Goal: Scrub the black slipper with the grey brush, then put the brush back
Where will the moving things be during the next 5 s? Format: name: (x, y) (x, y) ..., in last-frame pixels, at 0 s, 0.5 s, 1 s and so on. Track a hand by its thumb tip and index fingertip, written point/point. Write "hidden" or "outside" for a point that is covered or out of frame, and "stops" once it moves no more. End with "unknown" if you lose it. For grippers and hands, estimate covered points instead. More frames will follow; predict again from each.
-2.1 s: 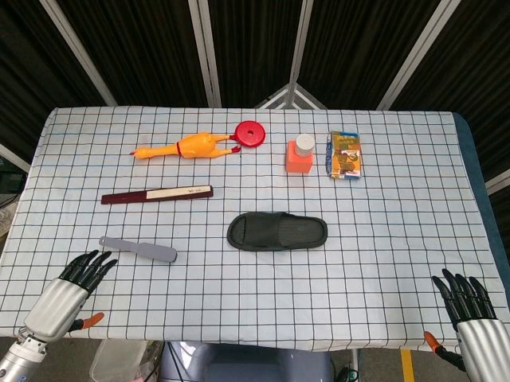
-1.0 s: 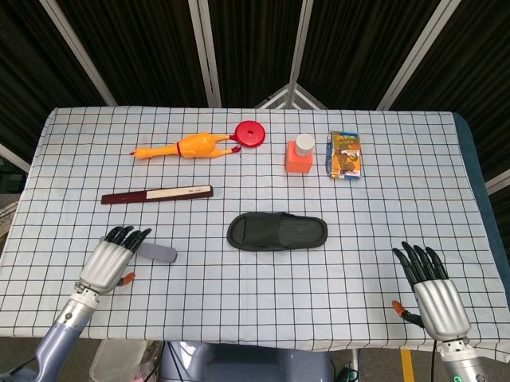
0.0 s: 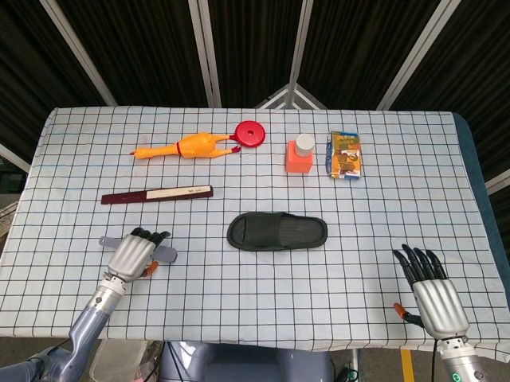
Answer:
grey brush: (139, 249) (137, 252) (134, 254) (132, 239) (149, 222) (194, 224) (209, 223) (221, 223) (229, 226) (224, 228) (229, 231)
left robot hand: (157, 263)/(170, 234) (158, 262)/(169, 237) (159, 259)/(166, 239) (157, 243)/(162, 224) (175, 228)/(180, 208) (217, 230)/(224, 211) (232, 230)/(240, 211) (244, 231)/(253, 212) (252, 233)/(262, 213) (245, 234)/(254, 214) (254, 233)/(263, 214)
right robot hand: (395, 303)/(394, 251) (400, 304)/(400, 251) (402, 305)/(402, 251) (393, 296)/(388, 247) (341, 271)/(326, 240) (302, 273)/(284, 245) (281, 280)/(261, 251) (271, 276)/(253, 248) stops

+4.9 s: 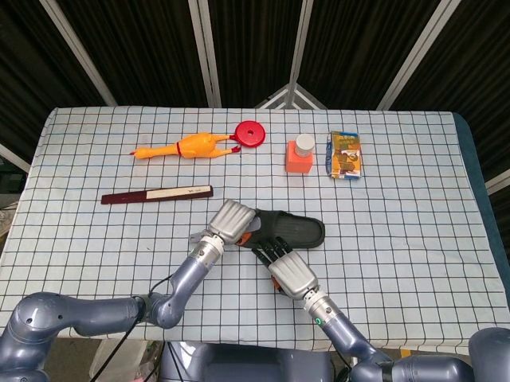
grey brush: (226, 231) (240, 232) (243, 229) (236, 231) (222, 233) (240, 230) (229, 237) (211, 236) (173, 252) (155, 260) (154, 262)
left robot hand: (250, 233)/(259, 214) (266, 232)/(274, 213) (270, 230)/(279, 211) (262, 231)/(271, 212) (250, 233)/(258, 214) (266, 230)/(274, 210) (255, 234)/(262, 216) (239, 232)/(247, 213) (204, 252)/(216, 241) (182, 266)/(197, 252) (177, 279)/(198, 255)
right robot hand: (273, 277)/(252, 249) (276, 275)/(256, 248) (275, 278)/(255, 250) (276, 278)/(256, 250) (278, 277)/(258, 251) (280, 278)/(260, 251) (279, 278)/(260, 251) (286, 275)/(271, 246) (361, 255)/(355, 217) (398, 262)/(397, 222) (409, 265)/(409, 224)

